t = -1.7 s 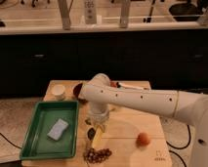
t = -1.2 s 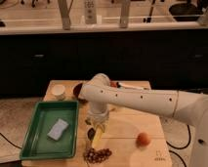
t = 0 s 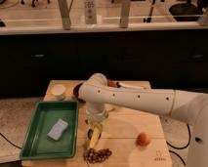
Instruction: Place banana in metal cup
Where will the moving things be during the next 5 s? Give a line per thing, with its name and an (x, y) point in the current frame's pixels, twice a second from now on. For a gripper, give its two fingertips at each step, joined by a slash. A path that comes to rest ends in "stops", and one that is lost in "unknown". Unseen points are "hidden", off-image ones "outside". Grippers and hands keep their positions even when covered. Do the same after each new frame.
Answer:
robot's right gripper: (106, 133)/(90, 131) (108, 132)/(83, 129) stops

